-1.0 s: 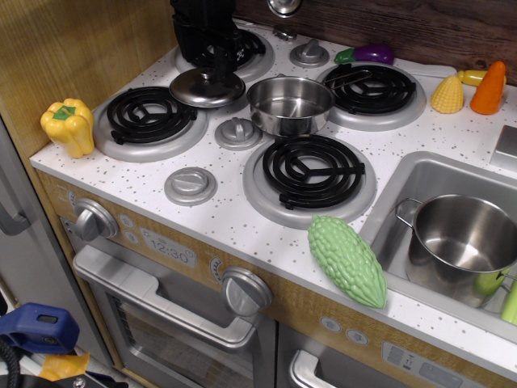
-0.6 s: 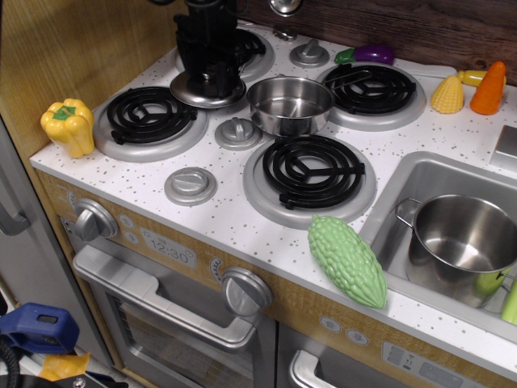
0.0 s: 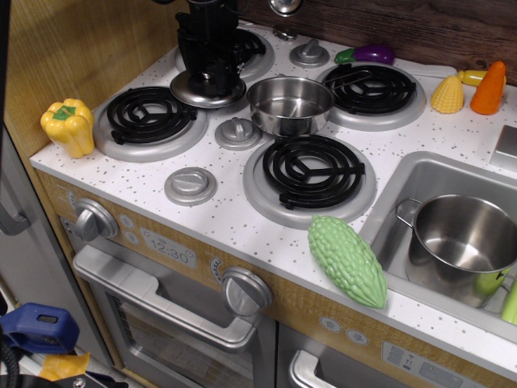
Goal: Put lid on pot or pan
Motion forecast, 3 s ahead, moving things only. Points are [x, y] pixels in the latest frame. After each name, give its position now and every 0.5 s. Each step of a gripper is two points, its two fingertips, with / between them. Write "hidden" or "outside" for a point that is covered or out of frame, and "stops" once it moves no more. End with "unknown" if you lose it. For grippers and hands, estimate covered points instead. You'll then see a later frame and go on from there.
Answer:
round metal lid: [208, 88] [206, 88] [199, 85] [214, 60] [253, 70] [277, 84] [288, 92]
black robot gripper: [197, 82]/[223, 95] [196, 75]/[211, 87] [192, 74]/[205, 84] [208, 50]/[220, 58] [247, 60]/[261, 66] [270, 74]/[285, 80] [280, 81]/[297, 86]

